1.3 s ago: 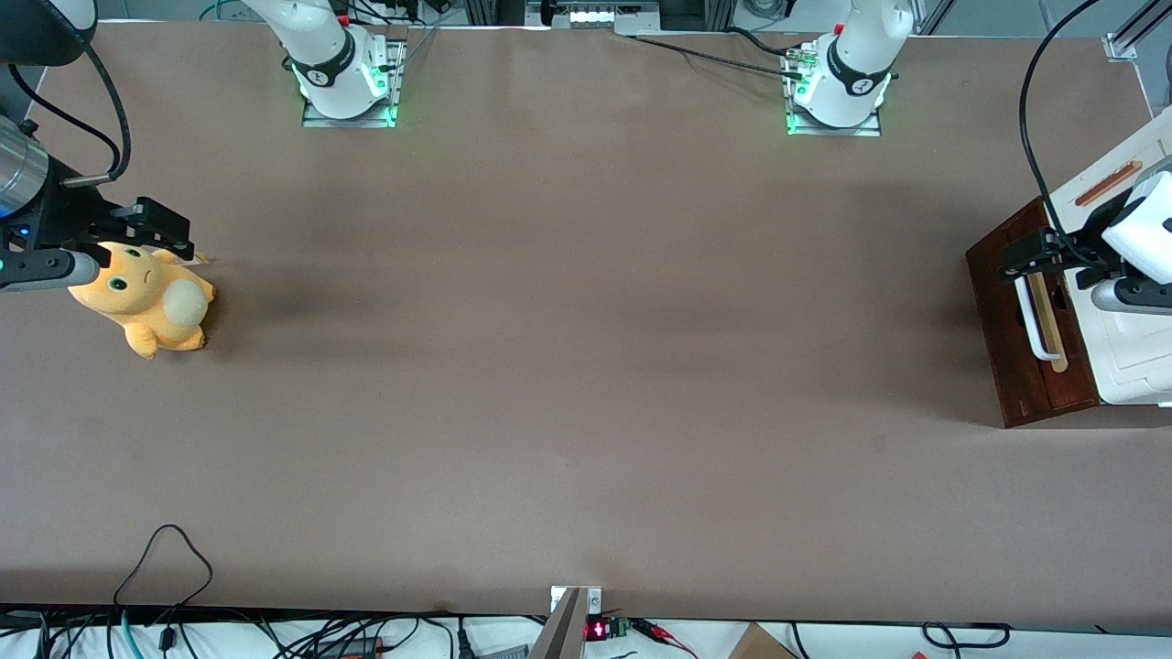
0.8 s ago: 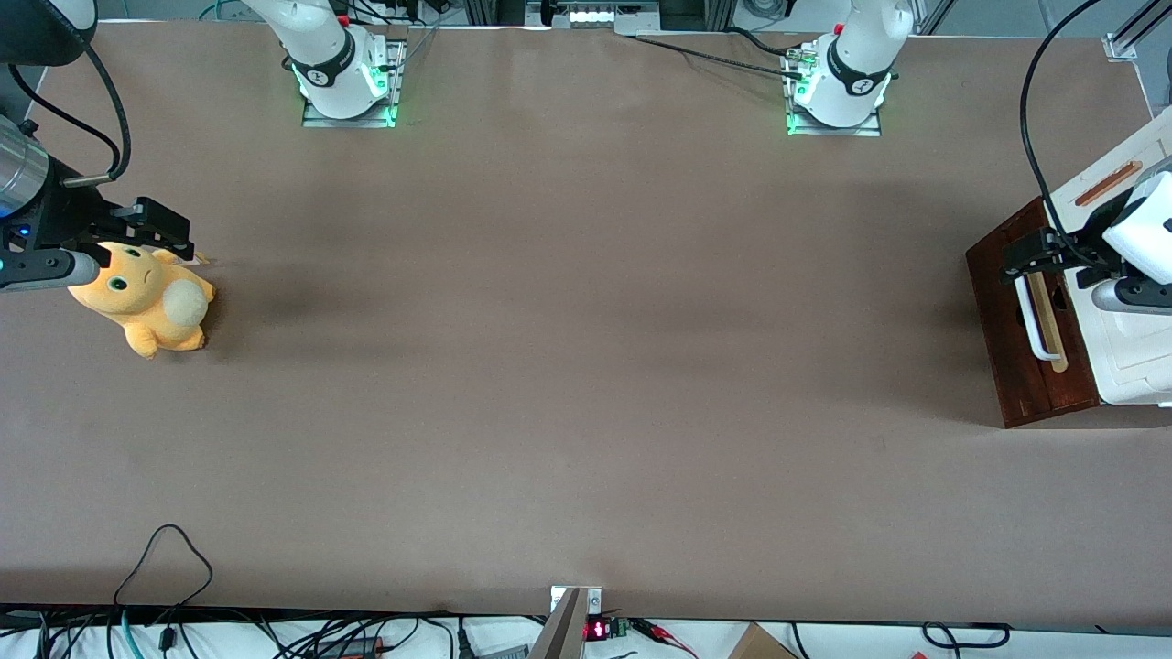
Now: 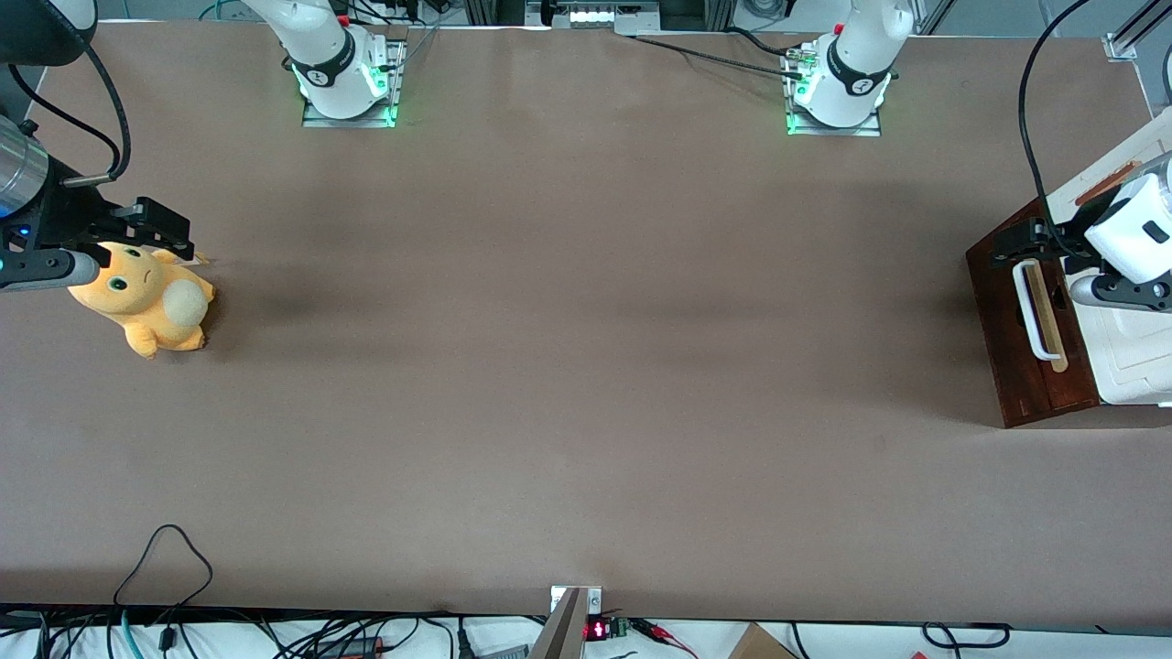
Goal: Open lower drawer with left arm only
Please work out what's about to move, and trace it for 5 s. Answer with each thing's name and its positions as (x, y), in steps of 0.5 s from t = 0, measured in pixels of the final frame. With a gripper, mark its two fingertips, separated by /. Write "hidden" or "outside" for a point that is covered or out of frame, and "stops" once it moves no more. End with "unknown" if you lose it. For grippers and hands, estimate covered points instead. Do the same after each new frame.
gripper: (994, 261)/(1064, 268) (1017, 272)/(1103, 273) (1005, 290)/(1078, 275) (989, 289)/(1040, 270) (1000, 304)/(1040, 287) (1019, 304)/(1050, 289) (1033, 303)/(1052, 294) (1037, 305)/(1054, 297) stops

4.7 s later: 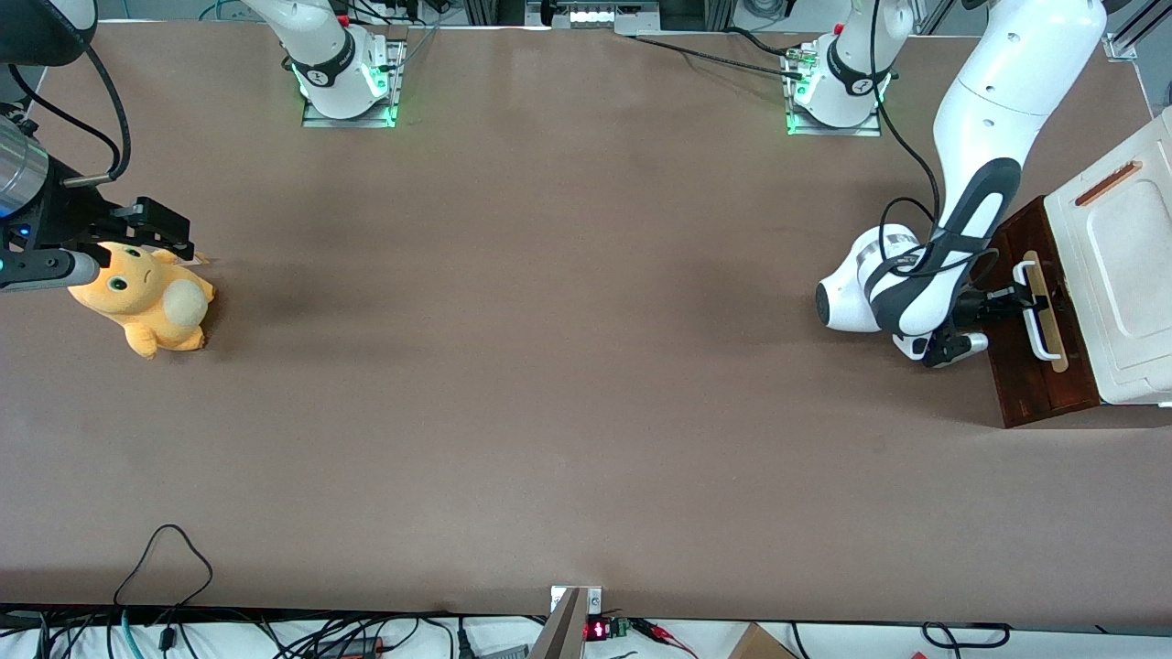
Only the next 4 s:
dark wooden lower drawer with white handle: (1079, 308) (1076, 308) (1066, 310) (1052, 310) (1038, 311) stops
gripper: (1042, 306)/(1050, 303) (1042, 307)/(1049, 303) (1025, 310)/(1032, 307) (996, 313)/(1003, 310) (974, 329)/(982, 325) (956, 338)/(970, 333) (911, 346)/(961, 331) (894, 336)/(961, 321) (940, 307)/(1010, 301)

